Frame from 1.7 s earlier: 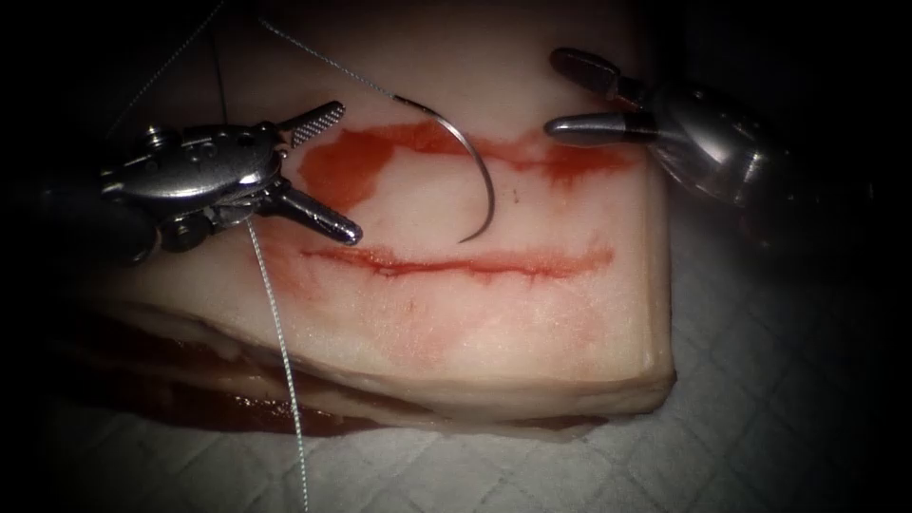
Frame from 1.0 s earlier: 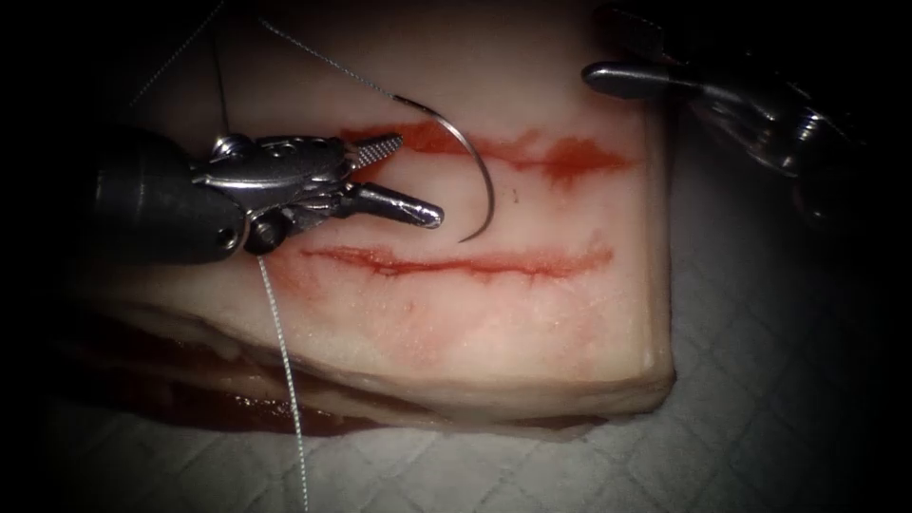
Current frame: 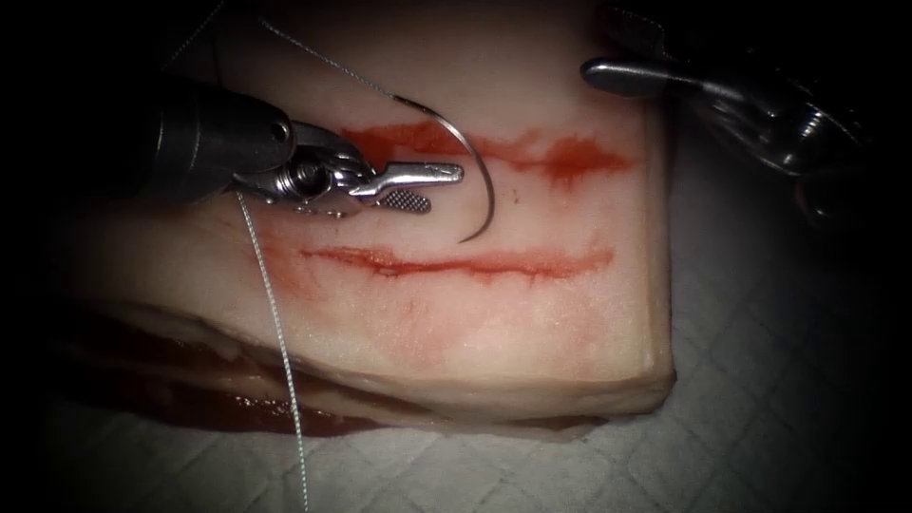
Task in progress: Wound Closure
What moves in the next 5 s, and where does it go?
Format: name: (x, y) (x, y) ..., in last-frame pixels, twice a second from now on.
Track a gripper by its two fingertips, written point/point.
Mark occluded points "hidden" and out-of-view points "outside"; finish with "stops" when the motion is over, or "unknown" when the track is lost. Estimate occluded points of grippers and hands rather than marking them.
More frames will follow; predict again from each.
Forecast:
curved suture needle: (470, 151) (471, 154) (466, 152) (457, 156) (452, 190) (447, 204) (451, 207) (455, 210) (456, 213) (451, 216) (451, 226)
braided suture thread: (224, 128) (226, 128) (228, 133) (231, 140) stops
left gripper: (430, 207)/(462, 174) (466, 228)/(500, 200) (481, 235)/(503, 219) (480, 243)/(484, 239) (470, 285)/(475, 280) (465, 302)/(469, 297) (468, 307)/(472, 303) (470, 312)/(474, 308) (469, 314)/(474, 310) (462, 316)/(466, 312) (417, 281)/(456, 295)
right gripper: (581, 70)/(603, 13) (576, 73)/(596, 16) (570, 77)/(590, 19) (540, 93)/(567, 32) (437, 150)/(476, 75) (407, 166)/(432, 83) (391, 163)/(410, 99) (375, 160)/(388, 116) (365, 160)/(375, 126) (369, 163)/(378, 132) (378, 161)/(386, 137)

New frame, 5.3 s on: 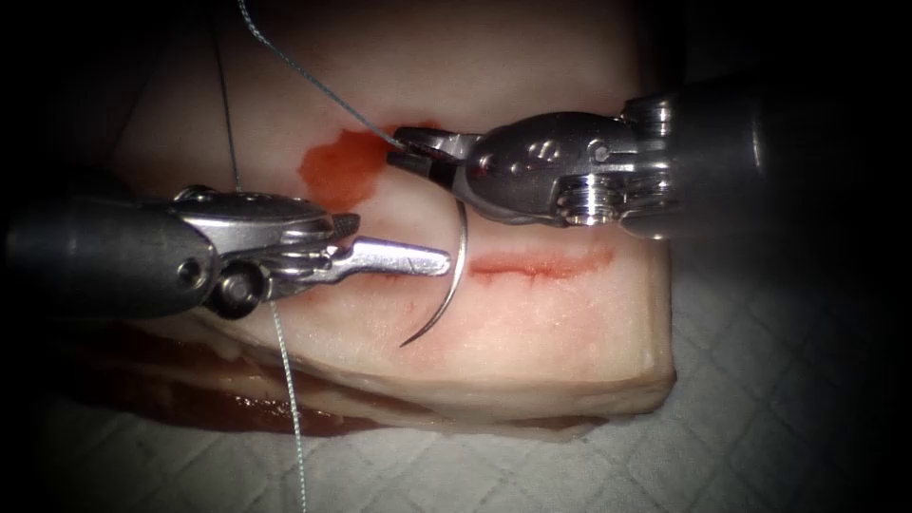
curved suture needle: (456, 237) (467, 195) (420, 163) (372, 151) (350, 149) (327, 147) (337, 141) stops
braided suture thread: (231, 143) (232, 138) (231, 135) (230, 142) (229, 155) (228, 168) (228, 174) (228, 181) (229, 182) (230, 189) (231, 197)
left gripper: (359, 222)/(449, 264) (296, 243)/(323, 261) (303, 262)/(306, 275) (323, 273)/(327, 296) (319, 280)/(326, 315) (316, 287)/(325, 334) (310, 295)/(320, 342) (321, 286)/(331, 329) (333, 285)/(338, 301) (336, 295)/(340, 303) (338, 306)/(342, 313)
right gripper: (388, 157)/(395, 134) (415, 110)/(423, 86) (371, 75)/(381, 51) (323, 74)/(332, 50) (303, 90)/(310, 67) (283, 106)/(288, 84) (278, 106)/(281, 83) (273, 108)/(275, 86) (270, 107)/(271, 86) (266, 115)/(266, 95) (261, 125)/(261, 107)

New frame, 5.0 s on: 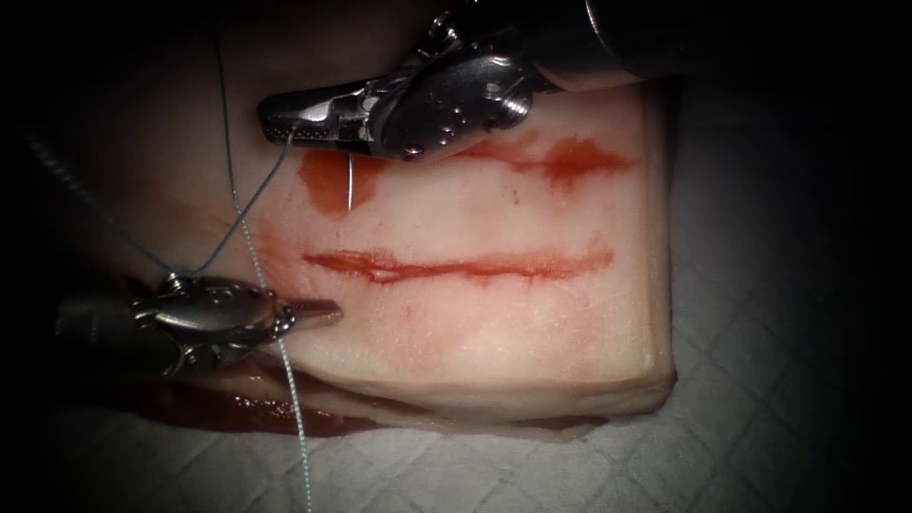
curved suture needle: (343, 140) (336, 150) (329, 158) (322, 160) (318, 159) (327, 161) (330, 164) (324, 172) (318, 179) stops
braided suture thread: (231, 197) (231, 204) (233, 211) (234, 215) (234, 217) (234, 217) (235, 222) (238, 235) (241, 249) (243, 258) (243, 261)
right gripper: (261, 125)/(261, 107) (252, 142)/(252, 125) (246, 154)/(246, 138) (236, 157)/(236, 141) (230, 158)/(230, 141) (241, 162)/(241, 145) (244, 170)/(244, 154) (238, 186)/(238, 171) (232, 203)/(232, 188) (228, 212)/(227, 198) (227, 212)/(226, 198)

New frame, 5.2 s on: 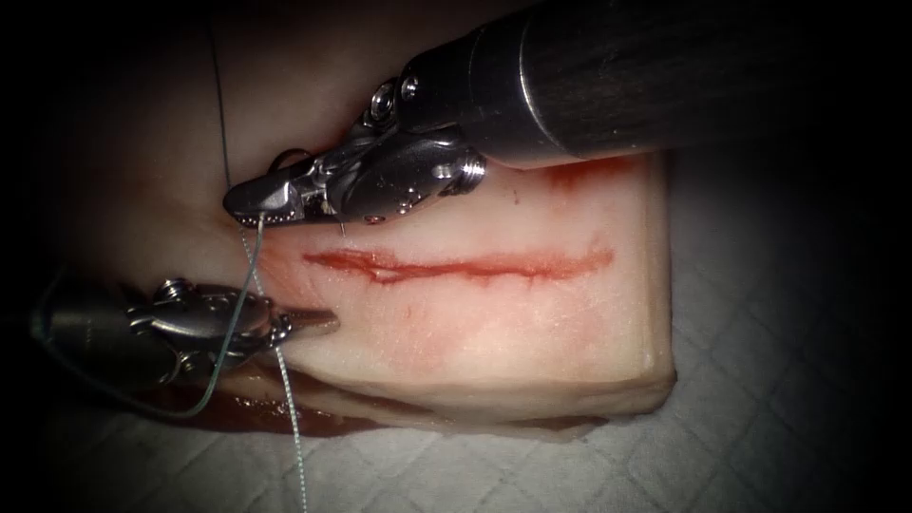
curved suture needle: (315, 180) (309, 172) (312, 169) (312, 168) (312, 167) (314, 167) (312, 170) (312, 172) (313, 183) (313, 196) (310, 202)
right gripper: (227, 212)/(225, 198) (221, 208)/(219, 195) (223, 206)/(223, 193) (222, 206)/(222, 193) (221, 207)/(221, 194) (225, 205)/(224, 192) (224, 208)/(222, 195) (223, 207)/(222, 195) (226, 216)/(225, 203) (227, 227)/(227, 214) (223, 231)/(223, 218)

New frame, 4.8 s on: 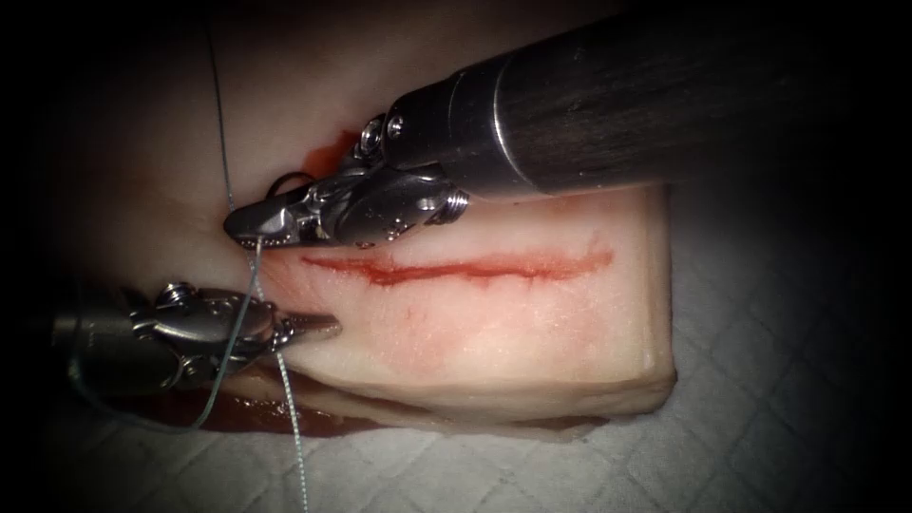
curved suture needle: (312, 202) (308, 201) (316, 207) (318, 200) (332, 205) (336, 222) (344, 259) (344, 275) (331, 259) stops
braided suture thread: (248, 275) (247, 275) (248, 266) (245, 249) (242, 230) (236, 210) (232, 186) (226, 168) (206, 153) stops
left gripper: (335, 321)/(339, 331) (338, 331)/(342, 341) (338, 335)/(342, 345) (343, 348)/(348, 359) (349, 353)/(353, 364) (349, 353)/(353, 365) (348, 353)/(352, 365) (329, 342)/(342, 370) (276, 292)/(308, 394) (296, 277)/(270, 370) (328, 273)/(293, 348)
right gripper: (225, 232)/(225, 219) (219, 228)/(219, 215) (228, 224)/(228, 209) (229, 211)/(228, 195) (242, 206)/(242, 190) (252, 199)/(251, 179) (270, 212)/(269, 190) (293, 204)/(298, 181) (297, 185)/(304, 164) stops

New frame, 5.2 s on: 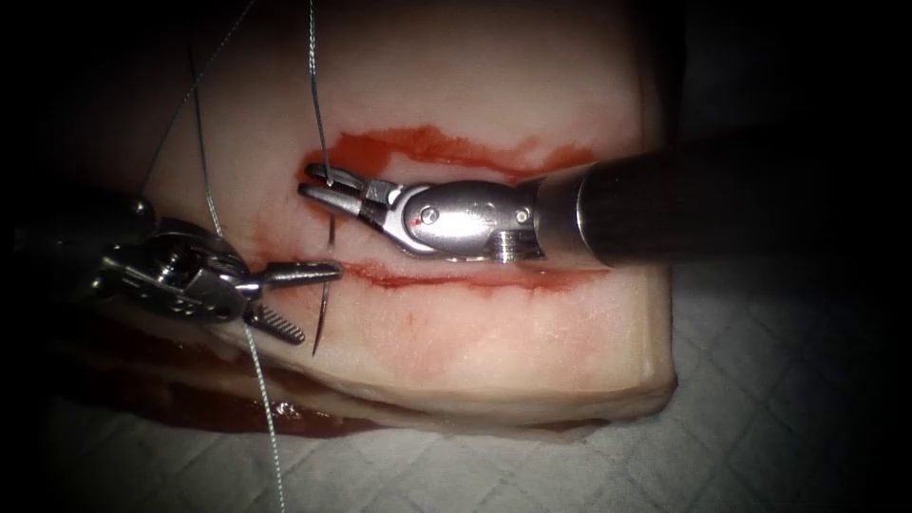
curved suture needle: (329, 262) (330, 262) (331, 259) (334, 280) (306, 287) (237, 246) (160, 142) (213, 129) (327, 193) (342, 214) (361, 228)
braided suture thread: (202, 150) (202, 150) (202, 150) (206, 157) (209, 169) (210, 184) (214, 201) (218, 210) (219, 216) stops
left gripper: (341, 271)/(302, 339) (352, 279)/(319, 334) (357, 298)/(341, 329) (355, 332)/(351, 353) (316, 286)/(315, 304) (219, 164)/(223, 175) (118, 85)/(122, 96) (181, 155)/(182, 173) (314, 284)/(312, 310) (332, 310)/(329, 335) (346, 332)/(342, 357)
right gripper: (299, 188)/(306, 168) (298, 190)/(305, 170) (294, 196)/(316, 149) (285, 198)/(321, 124) (286, 184)/(328, 102) (298, 163)/(344, 80) (314, 148)/(370, 73) (333, 166)/(391, 109) (356, 200)/(403, 163) (357, 194)/(398, 164) (338, 201)/(368, 174)

